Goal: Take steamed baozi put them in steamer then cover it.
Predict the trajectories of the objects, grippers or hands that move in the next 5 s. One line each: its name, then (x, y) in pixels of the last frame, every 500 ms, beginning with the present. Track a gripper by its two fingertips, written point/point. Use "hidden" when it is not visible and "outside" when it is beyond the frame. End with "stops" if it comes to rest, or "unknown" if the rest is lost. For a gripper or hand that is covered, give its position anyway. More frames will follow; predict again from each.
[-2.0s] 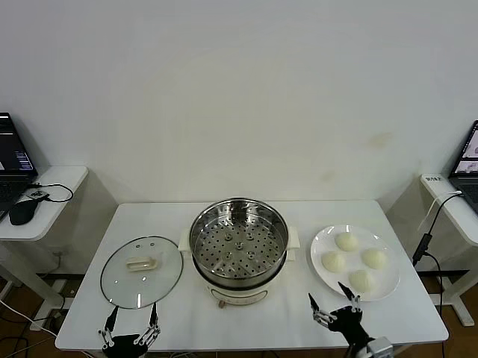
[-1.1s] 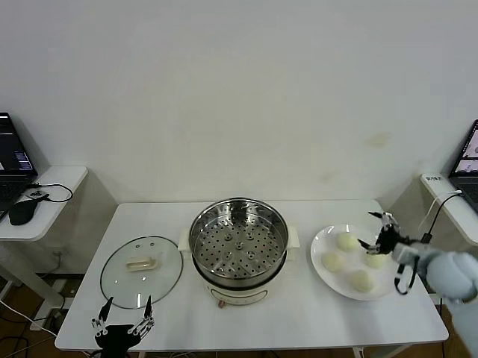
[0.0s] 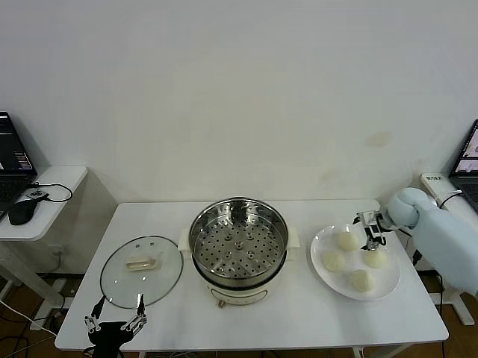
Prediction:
white baozi: (347, 241) (346, 240) (346, 240) (347, 236) (333, 223) (294, 203) (258, 192) (237, 211) (238, 217) stops
robot's left gripper: (104, 296)/(141, 294) (102, 295)/(139, 294) (102, 295)/(139, 293) (101, 294)/(138, 293) (101, 290)/(138, 289) (98, 287)/(136, 286) (92, 287)/(130, 285) (90, 288)/(127, 285) (89, 288)/(127, 285) (88, 288)/(126, 285) (92, 283)/(130, 281)
robot's right gripper: (352, 227)/(359, 251) (346, 230)/(352, 252) (345, 232)/(350, 251) (346, 228)/(351, 246) (340, 198)/(345, 217) (289, 171)/(296, 192) (239, 192)/(253, 210) (227, 211)/(245, 223) (228, 216)/(249, 226) (227, 208)/(250, 222) (273, 189)/(290, 213)

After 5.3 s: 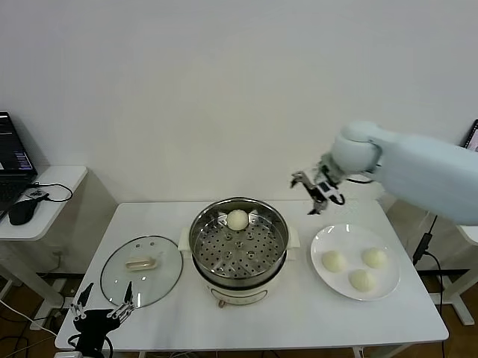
white baozi: (333, 261) (333, 261) (333, 261) (333, 261) (333, 261) (335, 257) (317, 224) (287, 207) (245, 223) (218, 233) (214, 236)
robot's right gripper: (311, 195)/(324, 222) (336, 221)/(346, 247) (338, 246)/(347, 271) (333, 251)/(339, 273) (332, 254)/(337, 273) (335, 251)/(339, 265) (321, 207)/(324, 223) (261, 196)/(263, 214) (226, 219)/(228, 237) (216, 230)/(218, 247) (214, 223)/(216, 247)

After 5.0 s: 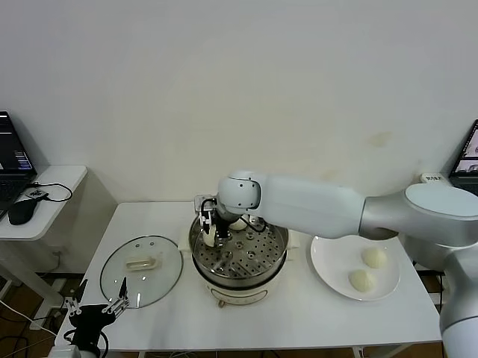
white baozi: (362, 280) (362, 280) (362, 280) (362, 280) (362, 280) (362, 280) (362, 278) (361, 266) (335, 227) (287, 206) (253, 224)
robot's right gripper: (214, 223)/(216, 247) (250, 209)/(258, 237) (324, 222)/(337, 251) (361, 254)/(374, 283) (367, 266)/(378, 294) (361, 267)/(369, 292) (360, 270)/(366, 290) (360, 259)/(365, 276) (334, 208)/(338, 226) (271, 196)/(279, 215) (240, 231)/(254, 246)

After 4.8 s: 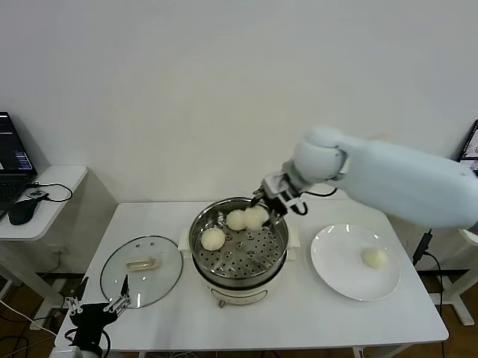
white baozi: (256, 217) (249, 234) (241, 251) (237, 262) stops
white baozi: (374, 258) (374, 258) (374, 258) (374, 258) (374, 258) (374, 258) (374, 258) (374, 258) (374, 257) (373, 249) (349, 230)
robot's right gripper: (248, 217)/(259, 234) (233, 246)/(249, 259) (228, 254)/(250, 268) (241, 222)/(264, 244) (306, 201)/(320, 229) (355, 224)/(363, 251) (372, 240)/(378, 265) (374, 246)/(379, 270) (372, 249)/(375, 269) (374, 246)/(377, 260) (350, 210)/(353, 227)

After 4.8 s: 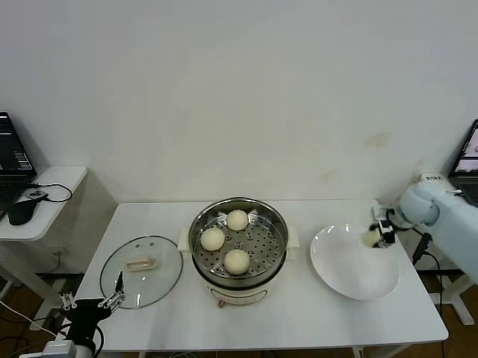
white baozi: (372, 238) (315, 217) (274, 212) (261, 229) (260, 234) (259, 237) stops
robot's left gripper: (80, 273)/(119, 272) (83, 271)/(122, 270) (82, 270)/(121, 268) (82, 270)/(121, 268) (82, 269)/(121, 267) (82, 269)/(121, 267) (83, 267)/(121, 265) (79, 265)/(117, 263) (67, 254)/(105, 260) (94, 262)/(112, 279) (119, 259)/(130, 277)
robot's right gripper: (367, 229)/(370, 244) (312, 190)/(314, 208) (266, 211)/(268, 229) (262, 224)/(264, 242) (261, 229)/(262, 247) (260, 223)/(261, 249) (261, 204)/(255, 232) (280, 184)/(261, 209) (338, 188)/(309, 201) (387, 214)/(353, 220) (400, 232)/(365, 236)

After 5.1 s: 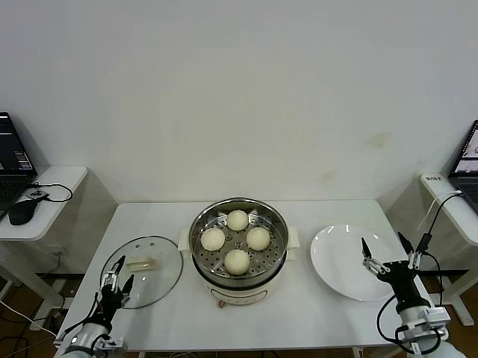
glass lid with cream handle: (142, 272) (142, 272) (142, 272) (141, 272) (132, 268) (110, 259) (114, 250) (157, 241) (199, 232) (216, 232) (227, 234)
robot's left gripper: (123, 256)/(133, 275) (133, 247)/(140, 265) (134, 239)/(141, 258) (137, 242)/(140, 252) (137, 247)/(137, 249) (111, 237)/(112, 239) (101, 216)/(102, 218) (156, 205)/(156, 207) (198, 203)/(198, 204) (227, 204)/(227, 206) (238, 207)/(238, 209)
robot's right gripper: (401, 234)/(366, 238) (401, 243)/(366, 247) (399, 247)/(364, 251) (395, 249)/(361, 253) (394, 249)/(360, 253) (391, 247)/(357, 252) (384, 249)/(351, 255) (380, 255)/(347, 261) (375, 257)/(343, 263) (375, 261)/(343, 268) (376, 262)/(344, 268)

